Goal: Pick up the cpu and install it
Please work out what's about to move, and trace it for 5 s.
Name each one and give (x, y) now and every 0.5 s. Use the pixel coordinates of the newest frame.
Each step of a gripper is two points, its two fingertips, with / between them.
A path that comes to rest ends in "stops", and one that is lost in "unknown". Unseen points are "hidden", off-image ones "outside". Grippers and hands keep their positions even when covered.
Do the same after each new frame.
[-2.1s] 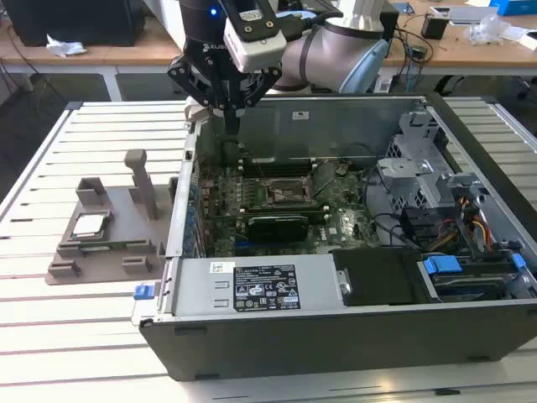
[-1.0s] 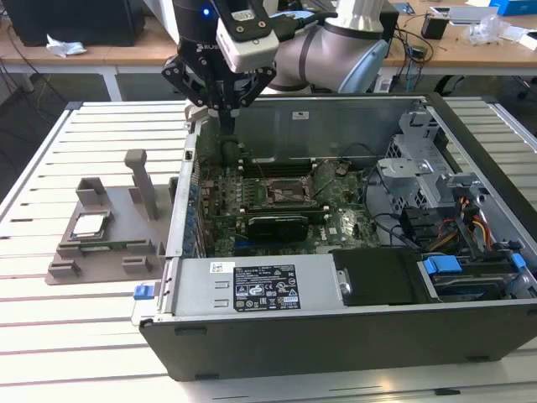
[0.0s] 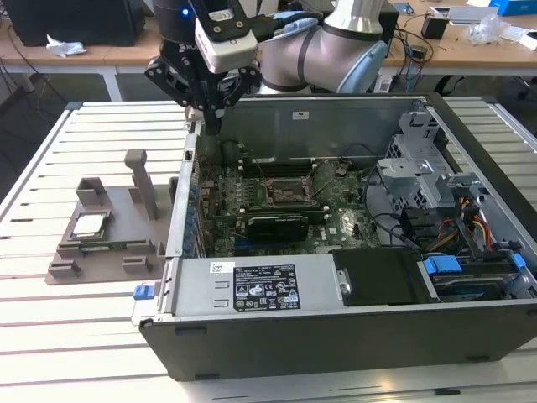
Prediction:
gripper: (212, 133)/(212, 133) (195, 133)/(194, 133) (186, 133)/(186, 133) (175, 133)/(174, 133) (162, 134)/(162, 134) (146, 134)/(145, 134) (111, 133)/(111, 133) (86, 134)/(85, 134) (67, 134)/(67, 134) (52, 135)/(52, 135) (37, 136)/(36, 136)

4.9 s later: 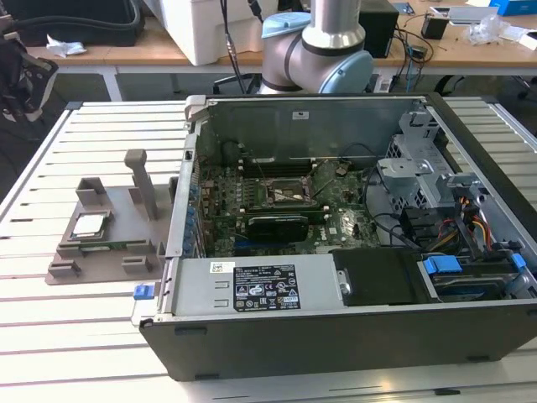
gripper: (40, 135)/(39, 135) (26, 136)/(26, 136) (13, 137)/(13, 137) (5, 137)/(5, 137) outside (2, 138)/(2, 138) (17, 138)/(16, 138) (29, 138)/(28, 138) stops

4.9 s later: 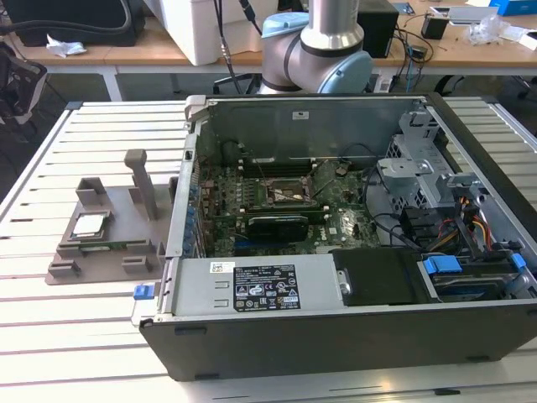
gripper: (29, 138)/(29, 138) (31, 138)/(28, 138) (47, 137)/(10, 136) (47, 138)/(6, 139) (47, 139)/(6, 140) (49, 144)/(9, 145) (54, 152)/(15, 153) (57, 158)/(19, 159) (60, 164)/(22, 165) (62, 167)/(24, 168) (63, 170)/(26, 171)

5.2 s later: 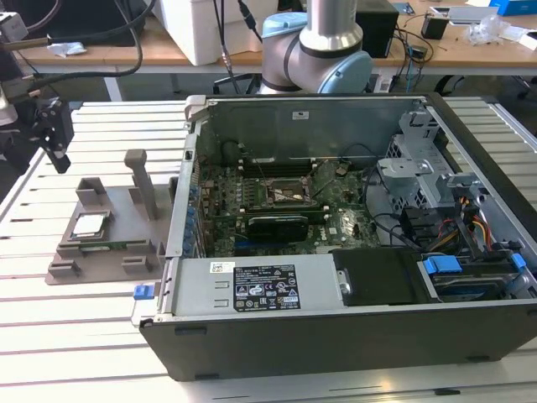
gripper: (64, 170)/(27, 171) (65, 173)/(28, 174) (66, 175)/(30, 176) (68, 178)/(31, 179) (69, 180)/(33, 181) (70, 183)/(35, 184) (72, 185)/(36, 186) (73, 188)/(38, 189) (74, 190)/(39, 191) (76, 193)/(41, 194) (78, 197)/(44, 198)

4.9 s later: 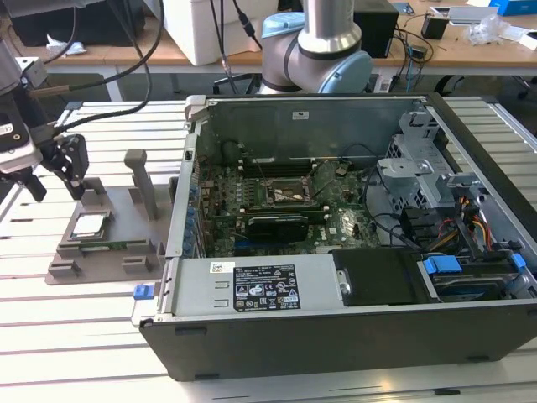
gripper: (78, 196)/(43, 198) (83, 200)/(49, 201) (87, 201)/(54, 204) (90, 205)/(57, 208) (93, 210)/(60, 213) (96, 215)/(64, 218) (100, 218)/(68, 222) (102, 223)/(72, 227) stops

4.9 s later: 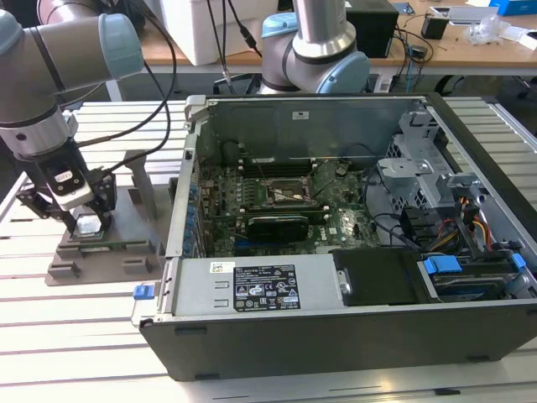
square silver CPU chip: (88, 224) (89, 224) (89, 224) (89, 224) (84, 217) (79, 210) (75, 204) (71, 196) (65, 186) (60, 176) (54, 166)
gripper: (105, 226)/(75, 230) (105, 226)/(75, 230) (104, 226)/(77, 230) (104, 226)/(77, 229) (100, 217)/(71, 221) (96, 210)/(67, 213) (93, 203)/(63, 207) (89, 197)/(59, 201) (86, 189)/(55, 193) (82, 181)/(50, 185) (75, 169)/(42, 172)

